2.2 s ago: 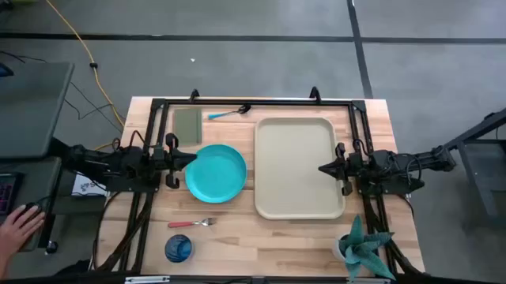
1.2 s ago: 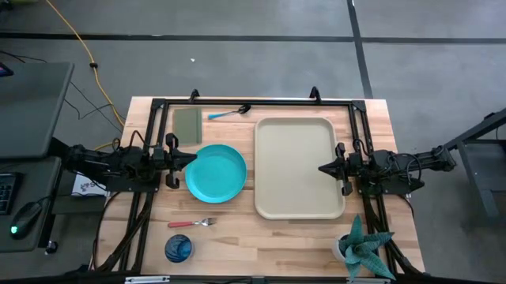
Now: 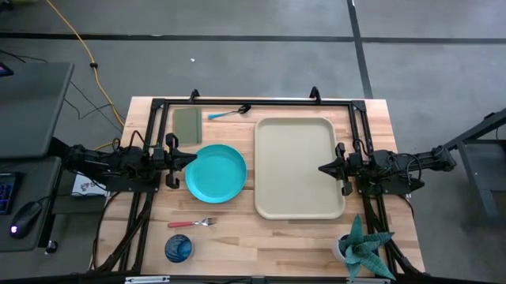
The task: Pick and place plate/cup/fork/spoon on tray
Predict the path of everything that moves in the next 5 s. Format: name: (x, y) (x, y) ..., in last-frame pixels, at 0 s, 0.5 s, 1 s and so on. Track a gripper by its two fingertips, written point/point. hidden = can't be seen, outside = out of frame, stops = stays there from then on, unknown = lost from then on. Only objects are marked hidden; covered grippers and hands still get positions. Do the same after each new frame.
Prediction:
robot's right gripper: (319, 169)/(319, 169) (319, 169)/(319, 169) (319, 169)/(319, 169) (319, 169)/(319, 169) (319, 169)/(319, 169) (319, 169)/(319, 169) (319, 169)/(319, 169) (326, 149)/(326, 149) (296, 164)/(296, 164) (290, 185)/(290, 185) (288, 197)/(288, 197)

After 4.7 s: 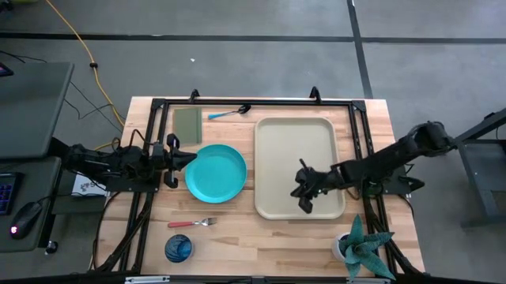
beige tray: (299, 168) (299, 168) (299, 168) (298, 168) (297, 167) (296, 164) (292, 158) (289, 163) (288, 168) stops
turquoise plate: (216, 174) (216, 174) (216, 174) (216, 174) (216, 174) (216, 174) (216, 174) (207, 181) (199, 189) stops
robot's left gripper: (197, 156)/(197, 156) (219, 162)/(219, 162) (269, 153)/(269, 153) (282, 147)/(282, 147) (279, 149)/(279, 149) (267, 148)/(267, 148) (266, 152)/(266, 152) (270, 171)/(270, 171) (278, 184)/(278, 184) (281, 173)/(281, 173) (279, 153)/(279, 153)
robot's right gripper: (291, 195)/(291, 195) (287, 199)/(287, 199) (289, 203)/(289, 203) (291, 204)/(291, 204) (291, 206)/(291, 206) (305, 199)/(305, 199) (313, 183)/(313, 183) (324, 170)/(324, 170) (321, 156)/(321, 156) (312, 151)/(312, 151) (309, 186)/(309, 186)

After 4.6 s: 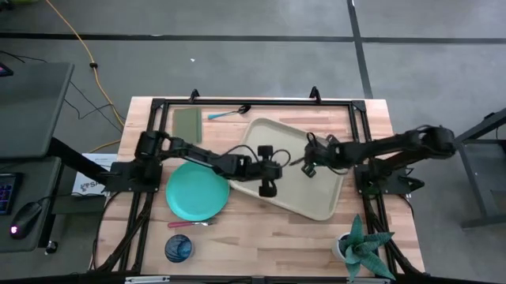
beige tray: (288, 169) (287, 166) (286, 163) (285, 159) (283, 160) (281, 162) stops
robot's left gripper: (281, 168)/(281, 168) (277, 153)/(277, 153) (269, 149)/(269, 149) (261, 152)/(261, 152) (258, 151)/(258, 151) (238, 153)/(238, 153) (221, 160)/(221, 167) (212, 169)/(209, 180) (214, 165)/(211, 174) (215, 157)/(213, 165) (211, 160)/(210, 168)
robot's right gripper: (310, 154)/(310, 154) (309, 191)/(309, 191) (312, 201)/(312, 201) (319, 182)/(319, 182) (318, 166)/(318, 166) (317, 160)/(317, 160) (312, 169)/(312, 169) stops

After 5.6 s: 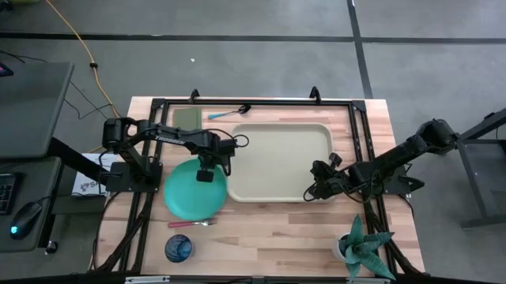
beige tray: (281, 163) (293, 161) (293, 161) (293, 161) (293, 161) (293, 161) (293, 161) (293, 161) (293, 161) (287, 162) (266, 160)
turquoise plate: (195, 189) (210, 189) (245, 167) (276, 166) (287, 157) (288, 159) (288, 159) (288, 159) (288, 159) (282, 160) (263, 159)
robot's left gripper: (212, 163)/(211, 164) (214, 156)/(214, 156) (240, 135)/(240, 135) (278, 136)/(278, 136) (277, 130)/(277, 130) (279, 131)/(279, 133) (272, 120)/(275, 129) (247, 141)/(249, 145) (245, 154)/(245, 154) (238, 159)/(238, 159) (217, 146)/(217, 146)
robot's right gripper: (311, 171)/(311, 171) (310, 171)/(310, 171) (304, 172)/(304, 172) (312, 172)/(312, 172) (308, 176)/(308, 176) (307, 176)/(307, 176) (307, 175)/(307, 175) (309, 165)/(309, 165) (303, 160)/(303, 160) (302, 160)/(302, 160) (306, 154)/(306, 154)

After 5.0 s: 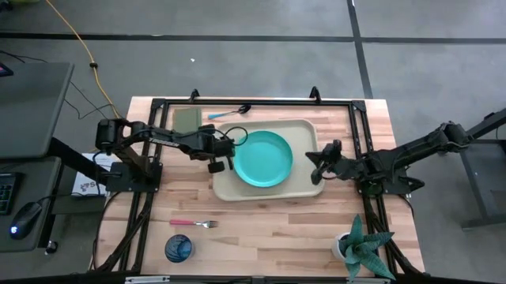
blue translucent cup: (179, 248) (179, 248) (179, 248) (179, 248) (179, 248) (179, 248) (179, 248) (180, 244) (191, 231) (226, 192) (273, 142)
robot's left gripper: (217, 146)/(217, 146) (233, 140)/(233, 140) (237, 160)/(237, 160) (228, 172)/(228, 172) (219, 186)/(218, 191) (192, 227)/(189, 239) (180, 231)/(178, 243) (184, 231)/(182, 242) (194, 223)/(194, 223) (222, 175)/(222, 175) (271, 127)/(271, 127)
robot's right gripper: (306, 154)/(306, 154) (326, 143)/(326, 143) (324, 154)/(324, 154) (322, 161)/(322, 161) (328, 157)/(328, 157) (321, 156)/(321, 156) (320, 156)/(320, 156) (320, 156)/(320, 156) (320, 156)/(320, 156) (311, 148)/(311, 148) (304, 153)/(304, 153)

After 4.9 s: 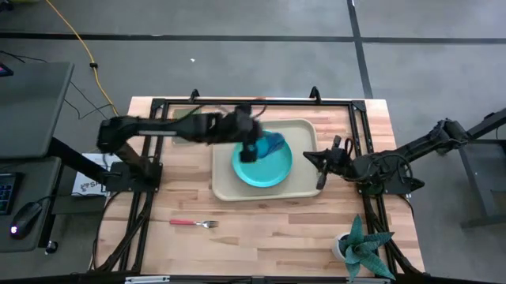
blue translucent cup: (269, 144) (291, 131) (289, 136) (287, 138) (289, 137) (291, 136) (300, 133) stops
robot's left gripper: (264, 133)/(264, 133) (288, 120)/(288, 120) (287, 126)/(287, 126) (287, 128)/(287, 129) (286, 127)/(287, 130) (291, 122)/(292, 128) (295, 116)/(297, 123) (277, 106)/(279, 113) (240, 151)/(241, 158) (217, 146)/(218, 154) (219, 151)/(219, 159)

